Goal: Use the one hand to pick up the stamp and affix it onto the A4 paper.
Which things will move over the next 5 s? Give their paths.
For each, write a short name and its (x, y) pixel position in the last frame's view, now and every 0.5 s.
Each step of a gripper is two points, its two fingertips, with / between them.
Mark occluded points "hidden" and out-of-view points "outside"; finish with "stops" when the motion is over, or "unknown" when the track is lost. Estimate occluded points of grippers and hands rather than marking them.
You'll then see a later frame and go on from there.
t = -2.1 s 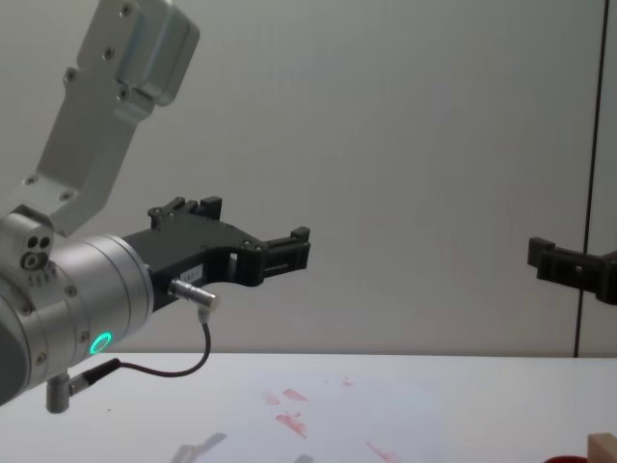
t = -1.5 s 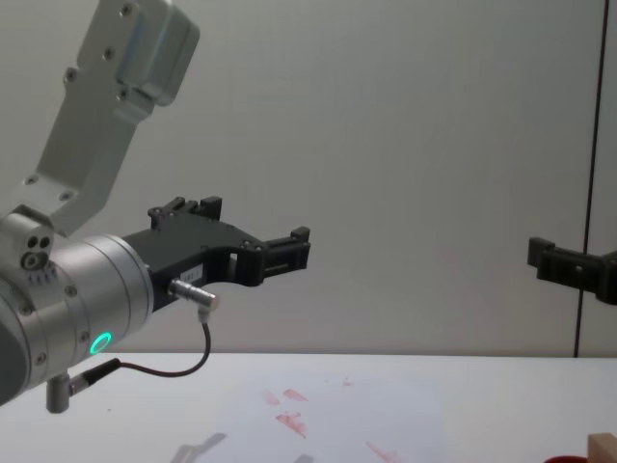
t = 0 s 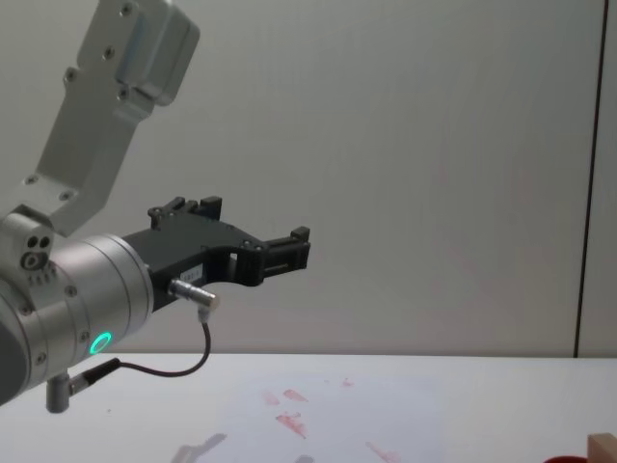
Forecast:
wooden block stamp: (605, 454) (605, 454) (605, 454) (605, 454) (603, 454) (597, 455) (588, 452) (567, 421) (491, 375) (401, 375) (323, 435)
right gripper: outside outside (589, 453)/(615, 424) outside outside (560, 459)/(609, 445) (568, 450)/(596, 442) (545, 417)/(575, 407) (468, 370)/(497, 359) (378, 370)/(408, 358) (302, 433)/(331, 425)

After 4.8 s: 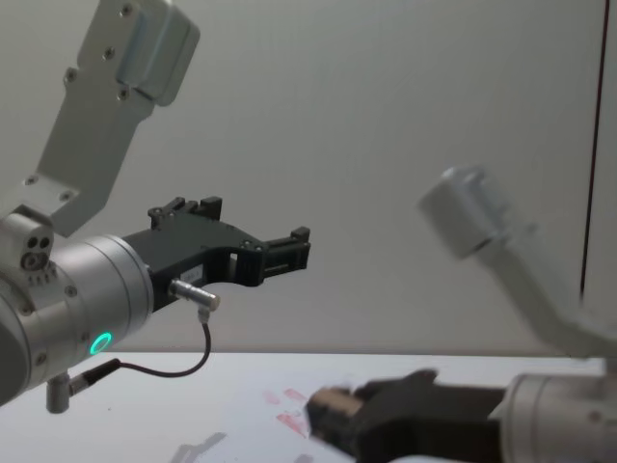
wooden block stamp: (335, 418) (305, 461) (308, 461) (312, 438) (375, 342) (483, 329) (561, 363) (595, 399) (592, 431) (580, 447) (574, 453)
right gripper: (313, 413)/(343, 399) (285, 461)/(312, 461) (290, 461)/(317, 460) (294, 439)/(322, 432) (354, 334)/(382, 325) (459, 318)/(489, 309) (536, 354)/(567, 344) (572, 394)/(602, 384) (569, 429)/(598, 417) (552, 443)/(585, 427) (536, 450)/(585, 425)

